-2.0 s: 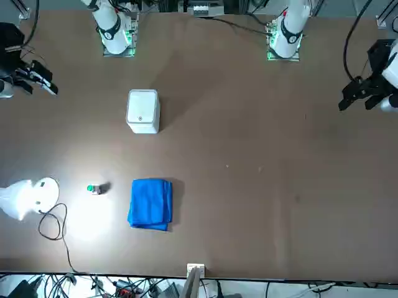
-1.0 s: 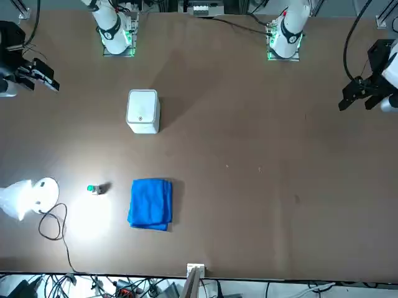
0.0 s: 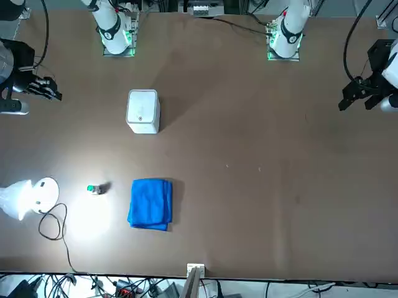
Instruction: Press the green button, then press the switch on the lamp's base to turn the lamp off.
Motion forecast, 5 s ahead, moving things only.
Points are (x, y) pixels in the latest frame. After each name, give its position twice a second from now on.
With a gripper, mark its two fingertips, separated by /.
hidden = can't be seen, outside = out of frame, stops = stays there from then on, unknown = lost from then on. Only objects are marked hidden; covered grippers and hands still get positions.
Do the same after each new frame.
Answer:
left gripper: (61, 100)/(50, 99) (63, 119)/(60, 119) (76, 167)/(74, 167) (89, 188)/(87, 189) (95, 190)/(93, 191) stops

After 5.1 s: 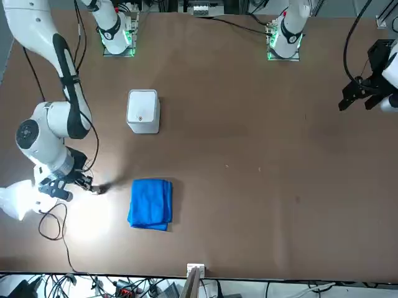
left gripper: (93, 189)/(91, 190) (79, 165)/(77, 166) (65, 141)/(63, 142) (54, 137)/(52, 137) (45, 151)/(44, 152) (45, 170)/(44, 170) (45, 180)/(44, 181) (46, 183)/(44, 183) (46, 183)/(44, 184) (47, 184)/(45, 184) (46, 178)/(45, 179)

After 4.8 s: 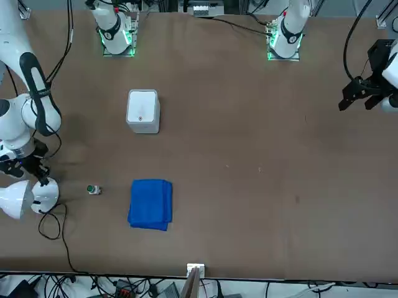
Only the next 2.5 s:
left gripper: (47, 184)/(45, 184) (46, 173)/(44, 174) (49, 150)/(47, 151) (56, 115)/(55, 116) (57, 92)/(34, 91) (60, 97)/(34, 97)

